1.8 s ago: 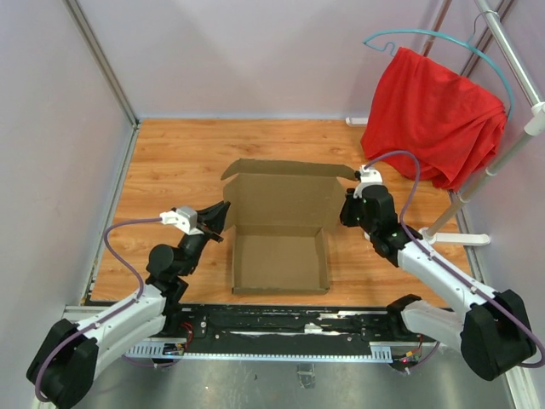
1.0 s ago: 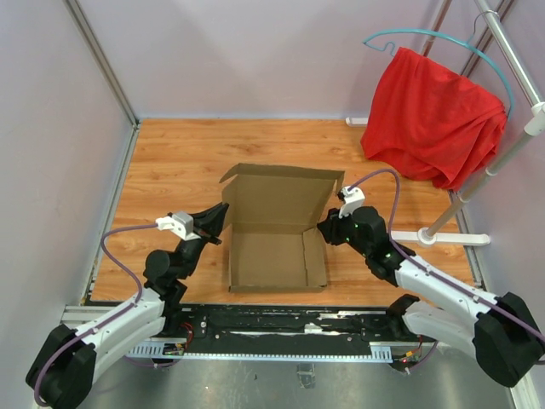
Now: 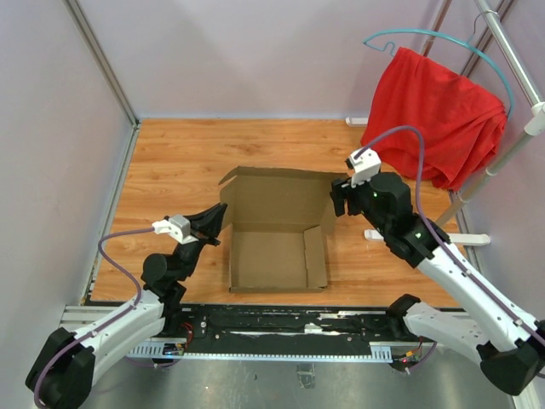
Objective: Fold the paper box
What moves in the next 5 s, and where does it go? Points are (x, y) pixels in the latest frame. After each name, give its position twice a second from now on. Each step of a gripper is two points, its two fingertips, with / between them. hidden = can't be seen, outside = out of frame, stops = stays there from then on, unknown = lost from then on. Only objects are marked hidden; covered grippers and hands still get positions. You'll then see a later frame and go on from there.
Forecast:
brown cardboard box: (278, 227) (278, 227) (284, 228) (284, 233) (284, 233) (284, 233) (282, 234) (278, 238) (275, 214) (274, 210) (274, 209)
robot's left gripper: (225, 203)/(225, 203) (226, 203)/(226, 203) (218, 199)/(232, 208) (208, 201)/(223, 207) (212, 193)/(226, 194) (211, 201)/(225, 201) (216, 210)/(229, 210) (214, 212)/(227, 212) stops
robot's right gripper: (332, 192)/(355, 182) (336, 187)/(342, 184) (338, 179)/(340, 179) (343, 180)/(344, 180) (322, 197)/(339, 193) (332, 206)/(349, 207) (317, 244)/(328, 242) (323, 238)/(324, 238) (317, 221)/(318, 221) (313, 197)/(334, 198) (312, 159)/(328, 159)

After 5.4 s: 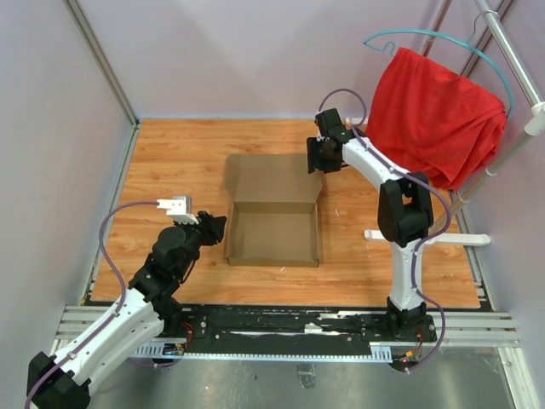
brown cardboard box: (274, 209) (279, 215) (284, 214) (288, 212) (288, 212) (287, 212) (281, 216) (279, 222) (278, 225) (270, 222) (270, 232)
robot's left gripper: (212, 216)/(225, 216) (209, 215)/(222, 215) (207, 203)/(227, 201) (220, 183)/(240, 181) (226, 186)/(241, 185) (240, 179)/(240, 179) (229, 188)/(229, 188) (230, 196)/(230, 196) (231, 197)/(231, 197) (218, 193)/(230, 199) (183, 195)/(193, 194)
robot's right gripper: (311, 172)/(324, 172) (313, 171)/(314, 171) (327, 172)/(328, 172) (333, 175)/(334, 175) (336, 175)/(337, 175) (334, 180)/(335, 180) (328, 178)/(345, 177) (322, 159)/(340, 147) (314, 179)/(325, 167) (301, 181)/(301, 180) (308, 187)/(308, 186)

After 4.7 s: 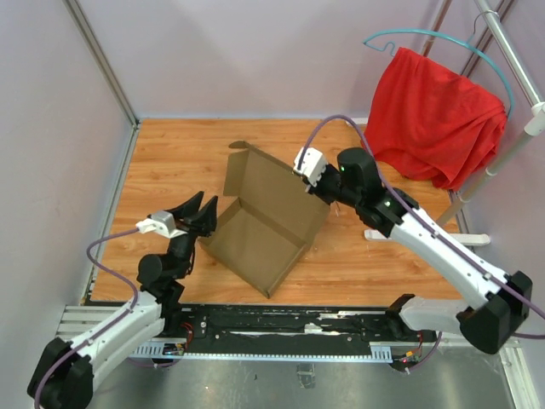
brown cardboard box: (267, 220) (271, 236) (271, 235) (271, 222) (270, 229) (268, 233) stops
robot's left gripper: (203, 191)/(215, 195) (189, 197)/(199, 196) (198, 195)/(207, 194) (206, 192)/(214, 192) (207, 195)/(215, 194) (214, 202)/(220, 202) (214, 211)/(221, 211) (196, 209)/(205, 208) (198, 179)/(213, 182) (203, 186)/(222, 199) (221, 180)/(238, 199)
robot's right gripper: (307, 181)/(308, 181) (306, 187)/(306, 186) (295, 187)/(295, 186) (290, 171)/(290, 170) (299, 187)/(299, 187) (293, 196)/(293, 196) (289, 198)/(289, 198) (291, 207)/(291, 206) (289, 196)/(289, 195) (293, 194)/(293, 194) (293, 201)/(293, 200)

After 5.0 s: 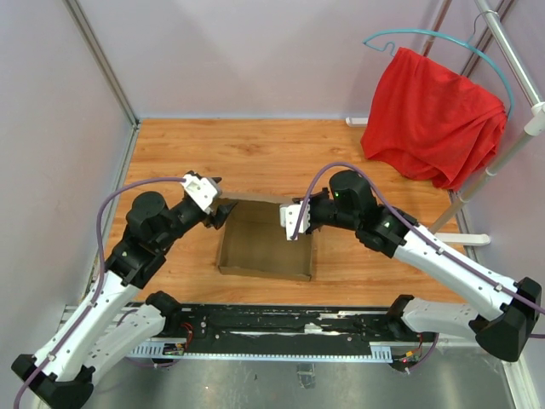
brown cardboard box: (266, 236) (266, 232) (267, 229) (273, 216) (280, 205) (284, 207) (285, 210) (286, 210) (287, 210) (283, 215) (287, 210)
robot's left gripper: (222, 179)/(239, 199) (239, 186)/(251, 208) (242, 180)/(253, 198) (249, 186)/(249, 186) (254, 175)/(254, 175) (263, 168)/(263, 168) (263, 171)/(263, 171) (263, 170)/(263, 170) (265, 169)/(265, 169) (264, 168)/(265, 171) (219, 163)/(230, 170)
robot's right gripper: (293, 201)/(292, 200) (290, 194)/(290, 193) (287, 189)/(287, 189) (289, 191)/(287, 168) (312, 187)/(327, 166) (334, 178)/(354, 166) (322, 176)/(337, 165) (318, 164)/(321, 162) (309, 170)/(316, 166) (316, 172)/(317, 172) (329, 175)/(329, 175)

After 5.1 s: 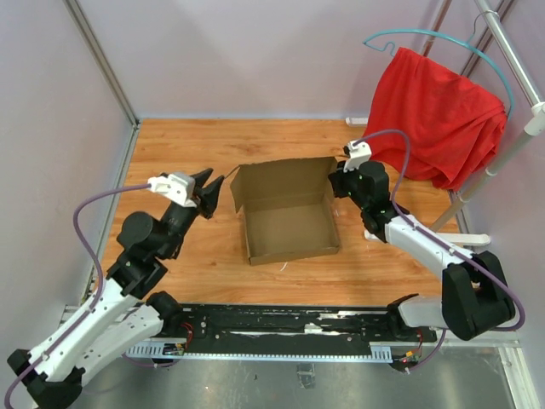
brown cardboard box: (288, 209) (287, 215) (286, 221) (288, 223) (293, 220) (298, 218) (302, 232) (304, 240) (304, 238) (306, 240) (309, 243)
robot's left gripper: (214, 169)/(224, 174) (209, 196)/(213, 196) (227, 196)/(230, 196) (234, 206)/(235, 206) (242, 184)/(244, 185) (249, 178)/(251, 179) (244, 204)/(245, 204) (252, 220)/(253, 220) (256, 232)/(256, 232) (257, 232)/(257, 232) (242, 234)/(242, 234)
robot's right gripper: (329, 175)/(330, 175) (329, 174)/(330, 174) (320, 180)/(321, 180) (319, 183)/(319, 183) (332, 181)/(333, 181) (339, 188)/(339, 188) (340, 200)/(340, 200) (345, 201)/(346, 201) (344, 199)/(345, 199) (345, 200)/(346, 200) (348, 209)/(352, 209)

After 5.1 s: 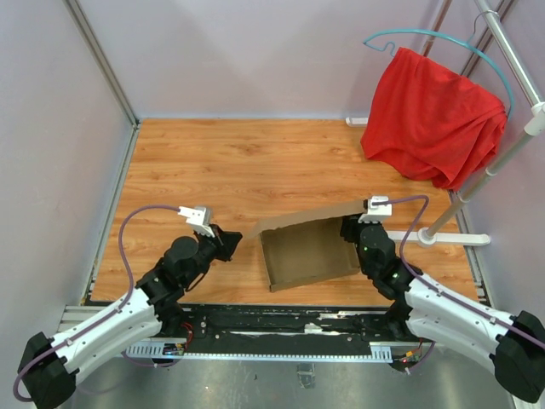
brown cardboard box: (309, 244) (311, 248) (312, 249) (312, 252) (313, 257) (313, 258) (311, 256) (302, 244) (290, 229) (283, 220) (283, 218)
robot's left gripper: (240, 233)/(240, 233) (239, 211)/(239, 211) (238, 203)/(238, 203) (235, 214)/(235, 214) (247, 236)/(247, 236) (271, 249)/(271, 249) (273, 258)/(273, 258) (278, 238)/(278, 238) (263, 197)/(264, 197) (224, 228)/(240, 226) (232, 224)/(247, 223)
robot's right gripper: (345, 211)/(356, 212) (348, 232)/(377, 235) (345, 247)/(369, 238) (353, 235)/(379, 220) (339, 224)/(352, 221) (334, 247)/(339, 246) (324, 245)/(331, 243) (317, 235)/(325, 234) (296, 212)/(317, 212) (310, 225)/(338, 224) (302, 223)/(329, 222)

